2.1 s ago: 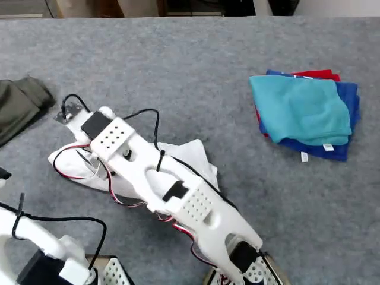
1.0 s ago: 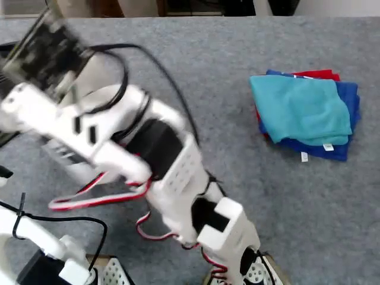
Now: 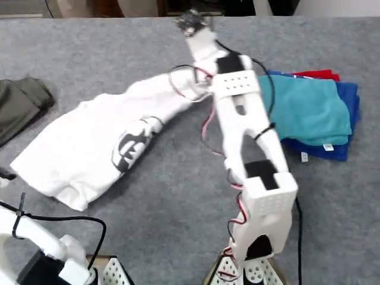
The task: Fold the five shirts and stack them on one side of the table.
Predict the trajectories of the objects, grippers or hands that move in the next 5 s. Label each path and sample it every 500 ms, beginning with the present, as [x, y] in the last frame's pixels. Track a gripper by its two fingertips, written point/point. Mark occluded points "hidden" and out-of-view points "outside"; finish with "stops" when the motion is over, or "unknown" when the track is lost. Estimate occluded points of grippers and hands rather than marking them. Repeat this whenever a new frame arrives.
white printed T-shirt: [100, 141] [122, 148] [131, 150] [142, 152] [148, 148] [174, 136] [206, 147] [214, 150] [214, 150] [215, 147] [223, 136]
left gripper: [13, 185]/[9, 187] [37, 178]/[33, 180] [41, 177]/[37, 179] [30, 185]/[26, 187] [29, 193]/[25, 195] [34, 192]/[29, 194] [59, 170]/[55, 172] [80, 155]/[76, 157] [82, 157]/[78, 159] [82, 157]/[78, 160] [90, 151]/[86, 154]
right gripper: [199, 88]/[203, 87] [239, 135]/[243, 134] [237, 134]/[251, 129] [200, 124]/[214, 116] [131, 145]/[140, 137] [176, 126]/[180, 124] [220, 141]/[224, 139] [214, 124]/[228, 117] [161, 104]/[173, 96] [162, 102]/[170, 95] [174, 67]/[180, 62]

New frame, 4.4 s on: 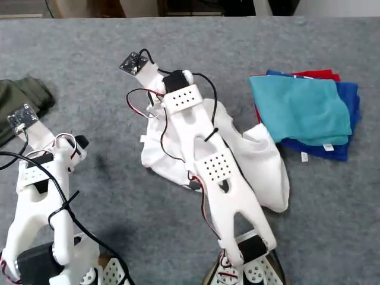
white printed T-shirt: [214, 150] [221, 139] [229, 128] [236, 119] [209, 126] [104, 178] [90, 186] [102, 181] [113, 177] stops
left gripper: [81, 159]/[77, 161] [88, 153]/[84, 155] [96, 147]/[92, 149] [115, 128]/[111, 130] [49, 113]/[44, 115] outside outside outside [129, 185]/[106, 181] [125, 191]/[105, 187] [121, 192]/[106, 188]
right gripper: [159, 109]/[167, 102] [171, 74]/[178, 69] [183, 40]/[189, 36] [197, 14]/[202, 11] [142, 50]/[147, 47] [26, 79]/[28, 73] [54, 89]/[57, 84] [122, 95]/[125, 92] [190, 102]/[194, 100] [205, 103]/[209, 102] [205, 103]/[209, 102]

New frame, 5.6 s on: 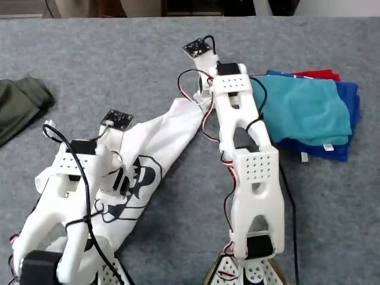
white printed T-shirt: [116, 176] [116, 176] [116, 176] [116, 176] [118, 175] [120, 174] [127, 158] [139, 132] [129, 137] [134, 178] [137, 180]
left gripper: [117, 191]/[104, 186] [117, 192]/[108, 188] [118, 193]/[111, 190] [118, 194]/[114, 192] [110, 185]/[106, 184] [103, 176]/[99, 176] [80, 150]/[76, 150] [46, 111]/[43, 113] [19, 117]/[15, 119] [24, 168]/[20, 170] [37, 185]/[34, 188]
right gripper: [205, 103]/[209, 102] [205, 103]/[209, 102] [205, 103]/[209, 102] [205, 103]/[209, 102] [206, 99]/[210, 97] [207, 95]/[211, 93] [213, 63]/[218, 61] [223, 14]/[228, 11] [210, 34]/[215, 30] [156, 134]/[159, 131] [160, 132]/[169, 124]

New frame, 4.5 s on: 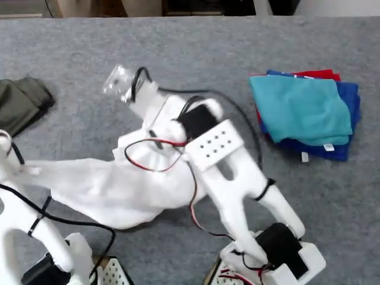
white printed T-shirt: [134, 178] [137, 180] [139, 181] [139, 181] [139, 181] [139, 181] [139, 181] [139, 181] [139, 179] [137, 173] [125, 147]
left gripper: [24, 168]/[20, 170] [37, 185]/[34, 188] [48, 200]/[45, 202] [50, 203]/[46, 206] [50, 205]/[47, 207] [50, 205]/[47, 207] [50, 205]/[47, 207] [50, 205]/[47, 207] [50, 205]/[47, 207] [45, 197]/[41, 200] [21, 167]/[18, 169]
right gripper: [156, 134]/[159, 131] [160, 132]/[169, 124] [166, 132]/[179, 121] [179, 143]/[192, 135] [174, 149]/[188, 141] [166, 150]/[180, 142] [168, 152]/[180, 145] [168, 150]/[176, 144] [163, 135]/[167, 132] [162, 119]/[166, 116] [171, 71]/[176, 67]

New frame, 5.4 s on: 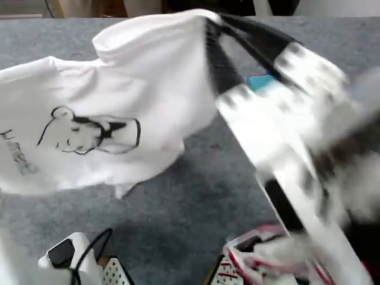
white printed T-shirt: [101, 110] [172, 181] [180, 161] [191, 140] [186, 160] [142, 143] [136, 122] [138, 129] [140, 142] [141, 153] [139, 156]
left gripper: outside outside outside outside [0, 194]/[0, 198] [1, 123]/[0, 126] [15, 71]/[12, 73] [29, 100]/[26, 102] [43, 148]/[39, 149] [56, 188]/[52, 188] [63, 198]/[59, 197]
right gripper: [207, 19]/[216, 17] [367, 107]/[376, 109] outside [335, 26]/[354, 26] [315, 29]/[330, 29] [198, 7]/[205, 6] [166, 7]/[171, 5] [174, 54]/[178, 51] [185, 111]/[189, 107] [195, 162]/[198, 158] [198, 185]/[199, 181]

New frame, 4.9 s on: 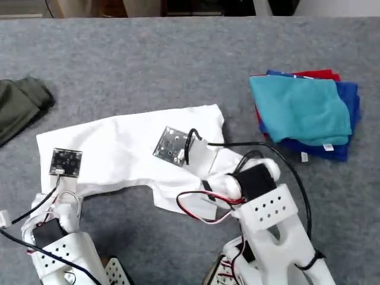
left gripper: [65, 198]/[61, 197] [58, 197]/[54, 197] [60, 199]/[53, 198] [68, 202]/[54, 200] [55, 198]/[37, 197] [61, 179]/[45, 180] [64, 147]/[50, 149] [65, 133]/[54, 137] [64, 138]/[51, 143] [69, 160]/[57, 166] [69, 156]/[57, 163]
right gripper: [198, 185]/[200, 180] [195, 189]/[197, 184] [194, 192]/[196, 185] [196, 194]/[199, 182] [199, 190]/[206, 171] [204, 137]/[219, 126] [216, 122]/[229, 116] [222, 108]/[235, 102] [222, 98]/[235, 90] [210, 139]/[220, 127] [192, 178]/[196, 165]

